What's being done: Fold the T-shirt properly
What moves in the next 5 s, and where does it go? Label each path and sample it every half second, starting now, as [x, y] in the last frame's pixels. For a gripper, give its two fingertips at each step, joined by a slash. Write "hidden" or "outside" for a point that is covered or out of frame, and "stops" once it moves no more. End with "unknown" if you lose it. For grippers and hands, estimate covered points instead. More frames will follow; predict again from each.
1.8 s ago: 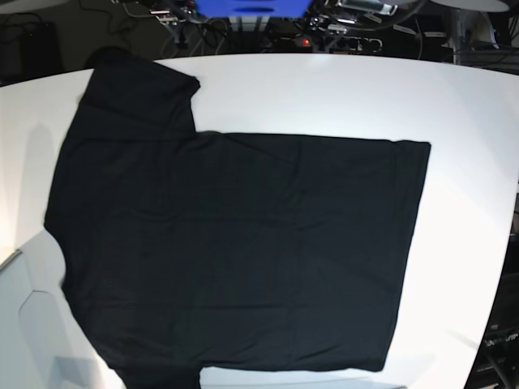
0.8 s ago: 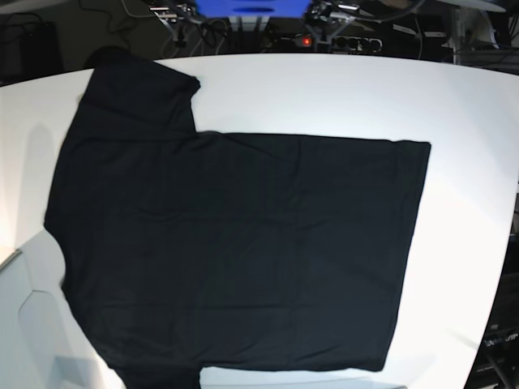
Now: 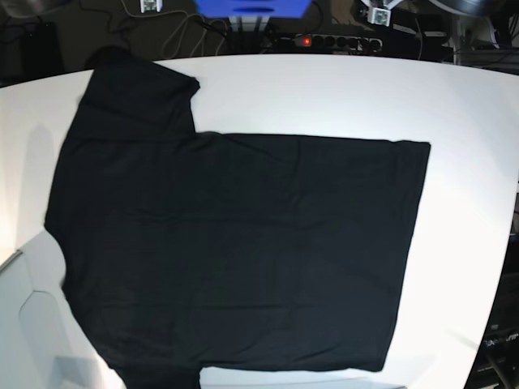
robot's left gripper: [361, 10]/[361, 10] [380, 32]/[380, 32] [413, 78]/[412, 78] [432, 101]/[399, 100] [456, 131]/[425, 134] [458, 146]/[428, 152] [453, 147]/[426, 154] [434, 145]/[407, 150] [424, 147]/[414, 149] [419, 147]/[417, 147] [419, 147]/[417, 147]
robot's right gripper: outside [149, 20]/[148, 20] [143, 66]/[141, 66] [145, 117]/[133, 118] [128, 169]/[109, 169] [119, 178]/[92, 175] [120, 156]/[94, 152] [120, 147]/[95, 144] [99, 141]/[74, 136] [106, 124]/[82, 121] [106, 109]/[83, 106]

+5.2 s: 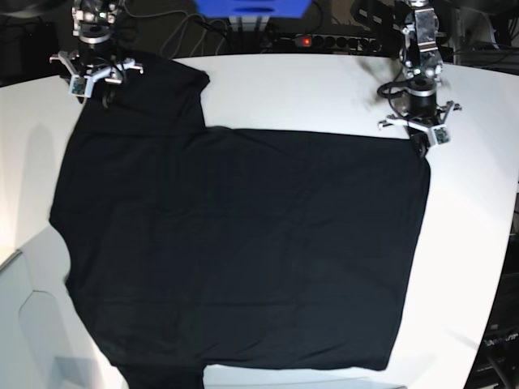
black T-shirt: [229, 233] [229, 233] [230, 229] [230, 240] [227, 265] [230, 277] [232, 282] stops
robot's left gripper: [419, 147]/[417, 147] [419, 146]/[417, 146] [417, 136]/[415, 136] [424, 152]/[423, 152] [432, 205]/[430, 205] [432, 237]/[431, 237] [431, 246]/[430, 247] [429, 250]/[427, 250] [437, 252]/[411, 262] [429, 219]/[404, 227] [431, 210]/[407, 220]
robot's right gripper: [109, 104]/[86, 101] [103, 105]/[94, 104] [80, 120]/[78, 120] [63, 147]/[61, 146] [62, 205]/[60, 204] [75, 269]/[73, 268] [85, 295]/[83, 295] [88, 294]/[86, 294] [102, 295]/[80, 292] [101, 268]/[79, 267] [59, 256]/[39, 251]

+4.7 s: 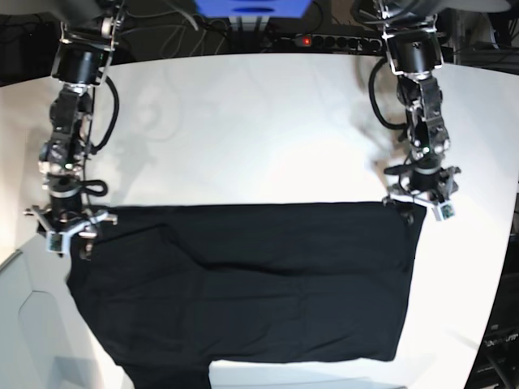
black T-shirt: [232, 284] [232, 284] [231, 284] [231, 279] [230, 261] [227, 256] [228, 280] [226, 263] [230, 236] [225, 211] [227, 193]
robot's left gripper: [431, 212]/[406, 222] [426, 212]/[405, 221] [414, 216]/[412, 217] [414, 213]/[412, 213] [415, 187]/[413, 188] [423, 194]/[420, 195] [438, 241]/[436, 242] [446, 223]/[444, 224] [433, 173]/[431, 174] [422, 137]/[420, 138] [419, 107]/[418, 107]
robot's right gripper: [88, 258]/[67, 256] [51, 247]/[31, 242] [64, 218]/[45, 213] [69, 217]/[66, 216] [62, 197]/[59, 197] [37, 192]/[33, 193] [40, 275]/[36, 276] [41, 249]/[38, 250] [36, 179]/[33, 179] [37, 139]/[34, 139] [40, 119]/[37, 120]

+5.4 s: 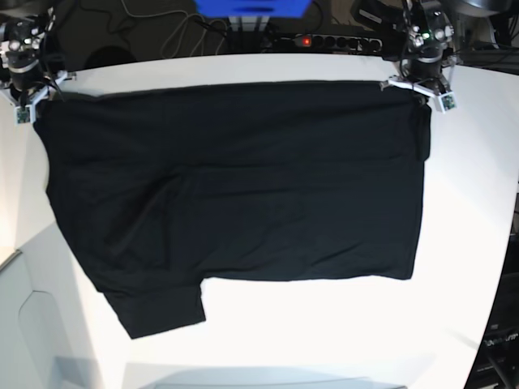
robot's left gripper: [420, 102]/[418, 103] [420, 99]/[412, 101] [432, 103]/[407, 109] [463, 113]/[437, 127] [460, 224]/[434, 238] [438, 261]/[413, 273] [427, 249]/[403, 259] [410, 254]/[394, 258] [401, 256]/[400, 256] [403, 252]/[402, 252] [403, 250]/[402, 250]
robot's right gripper: [41, 115]/[38, 116] [44, 116]/[35, 117] [45, 135]/[22, 138] [41, 170]/[17, 171] [93, 260]/[71, 262] [93, 291]/[74, 287] [107, 271]/[87, 269] [107, 269]/[87, 267] [105, 273]/[87, 272] [87, 275]/[68, 272] [94, 264]/[77, 261]

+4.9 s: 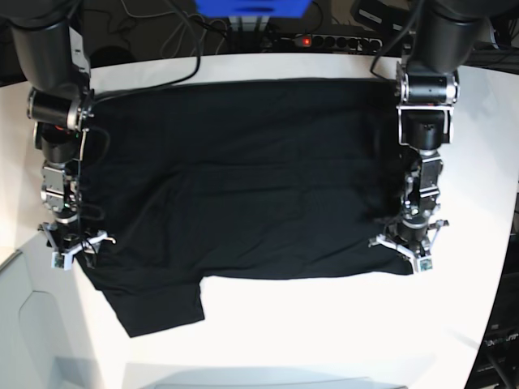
black T-shirt: [227, 189] [227, 188] [225, 185] [223, 170] [223, 163] [223, 159] stops
robot's left gripper: [403, 250]/[402, 250] [403, 248]/[402, 248] [398, 238]/[396, 238] [418, 229]/[417, 230] [406, 186]/[405, 186] [431, 190]/[412, 196] [428, 200]/[411, 208] [413, 207]/[403, 210] [413, 211]/[412, 211] [416, 217]/[415, 218] [416, 217]/[415, 218]
robot's right gripper: [95, 266]/[76, 262] [83, 261]/[81, 260] [78, 270]/[76, 270] [63, 250]/[61, 250] [62, 210]/[60, 210] [59, 220]/[40, 218] [69, 221]/[50, 218] [69, 221]/[50, 218] [66, 240]/[46, 237] [94, 254]/[72, 255] [97, 239]/[75, 240]

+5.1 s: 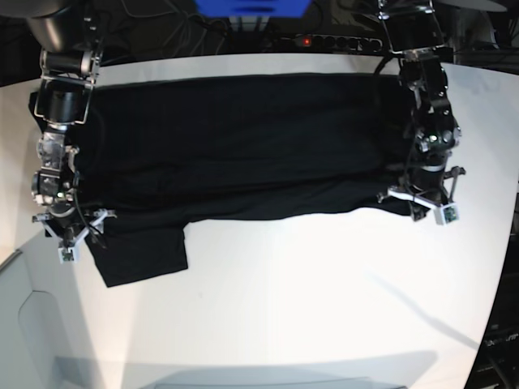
black T-shirt: [223, 159] [225, 160] [226, 161] [227, 161] [227, 161] [227, 161] [226, 160] [226, 160] [228, 157] [232, 147] [231, 139]
robot's left gripper: [417, 218]/[416, 218] [426, 216]/[425, 216] [431, 227]/[430, 228] [429, 224]/[429, 224] [430, 223]/[429, 223] [429, 222]/[428, 223] [428, 219]/[427, 220] [428, 221]/[427, 221] [432, 218]/[431, 218] [444, 196]/[443, 196] [451, 164]/[450, 164]
robot's right gripper: [98, 239]/[75, 240] [100, 236]/[94, 237] [71, 272]/[70, 272] [87, 245]/[71, 246] [92, 244]/[77, 245] [96, 243]/[74, 246] [102, 240]/[81, 242] [92, 243]/[91, 244] [73, 256]/[71, 256] [64, 225]/[62, 226] [59, 190]/[57, 190]

